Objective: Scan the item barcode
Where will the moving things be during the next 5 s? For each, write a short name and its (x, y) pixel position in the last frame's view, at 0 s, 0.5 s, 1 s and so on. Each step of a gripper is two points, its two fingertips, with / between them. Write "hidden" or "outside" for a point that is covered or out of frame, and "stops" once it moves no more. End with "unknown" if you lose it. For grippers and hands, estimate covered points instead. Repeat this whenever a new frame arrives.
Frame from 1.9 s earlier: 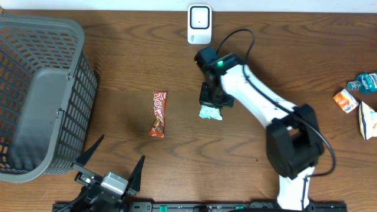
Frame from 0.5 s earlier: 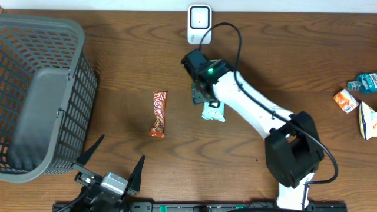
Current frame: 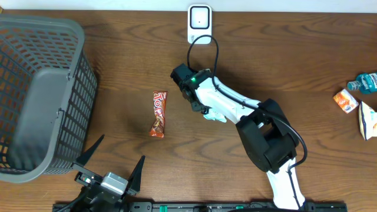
mint green wipes packet: (214, 108) (204, 114) (194, 121) (190, 123) (192, 122) (193, 120) (178, 60) (176, 13) hidden hidden (190, 7)
robot's right gripper: (208, 102)/(219, 100) (196, 114)/(196, 114) (187, 121)/(187, 121) (185, 120)/(185, 120) (181, 115)/(181, 115) (189, 117)/(189, 117) (176, 62)/(176, 62) (181, 11)/(181, 11) (187, 6)/(187, 6) (192, 9)/(192, 9) (188, 15)/(188, 15)

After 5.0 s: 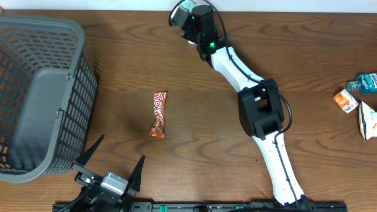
mint green wipes packet: (190, 7) (188, 9) (191, 9) (244, 21) (320, 74) (342, 85) stops
red-orange candy bar: (158, 114) (158, 114) (158, 114) (158, 114) (158, 114) (158, 114) (158, 114) (158, 114) (167, 115) (177, 113) (182, 110)
small orange tissue pack: (346, 101) (346, 101) (346, 101) (346, 101) hidden hidden (350, 112) stops
robot's right gripper: (188, 15)/(188, 15) (186, 18)/(186, 18) (193, 19)/(193, 19) (237, 16)/(237, 16) (326, 74)/(328, 74) (340, 55)/(370, 64) (221, 42)/(241, 51) (147, 110)/(173, 101) (167, 116)/(167, 116) (180, 113)/(180, 113) (179, 112)/(179, 112)

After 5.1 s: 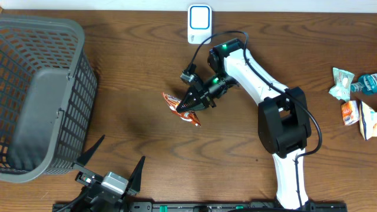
red-orange candy bar: (181, 110) (182, 121) (176, 131) (175, 133) (174, 135) (174, 126) (174, 116) (187, 114) (201, 112) (201, 104) (197, 107)
robot's right gripper: (178, 111)/(178, 111) (182, 121)/(182, 121) (178, 131)/(186, 114) (174, 131)/(186, 108) (174, 145)/(183, 122) (187, 147)/(187, 147) (174, 125)/(174, 125) (182, 116)/(182, 116) (202, 115)/(202, 115) (200, 111)/(200, 111) (197, 108)/(197, 108)

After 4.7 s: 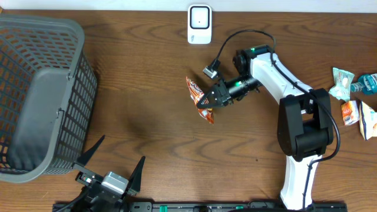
red-orange candy bar: (200, 100) (195, 111) (191, 122) (187, 122) (187, 122) (185, 124) (183, 125) (184, 128) (189, 131) (192, 126) (191, 124)
robot's right gripper: (198, 106)/(198, 106) (191, 121)/(191, 121) (191, 128)/(191, 128) (188, 126)/(205, 113) (180, 123)/(199, 104) (171, 106)/(186, 92) (170, 116)/(180, 104) (185, 113)/(185, 113) (181, 116)/(181, 116) (178, 116)/(181, 114) (192, 96)/(192, 96)

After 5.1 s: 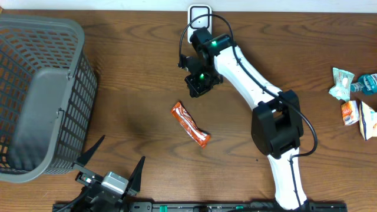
red-orange candy bar: (191, 124) (191, 125) (192, 123) (196, 122) (198, 122) (199, 122) (201, 120) (202, 118) (200, 122) (194, 130) (193, 133)
robot's right gripper: (191, 95)/(191, 95) (180, 111)/(180, 111) (194, 112)/(194, 112) (188, 104)/(188, 104) (184, 107)/(184, 107) (188, 101)/(188, 101) (196, 107)/(196, 107) (208, 101)/(208, 101) (198, 124)/(208, 117) (192, 130)/(211, 114) (195, 121)/(195, 121)

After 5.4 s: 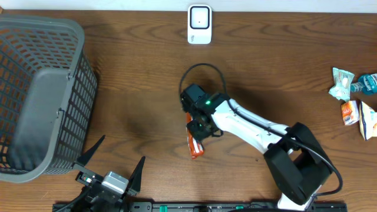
red-orange candy bar: (193, 134) (195, 134) (198, 132) (200, 130) hidden (222, 110) (222, 110) (220, 111) (217, 107) (208, 88) (204, 78)
robot's right gripper: (195, 136)/(204, 130) (181, 136)/(203, 132) (199, 138)/(200, 138) (210, 123)/(210, 123) (220, 119)/(220, 119) (214, 118)/(223, 113) (208, 114)/(229, 107) (218, 115)/(233, 113) (221, 119)/(221, 119) (217, 96)/(217, 96) (207, 58)/(207, 58)

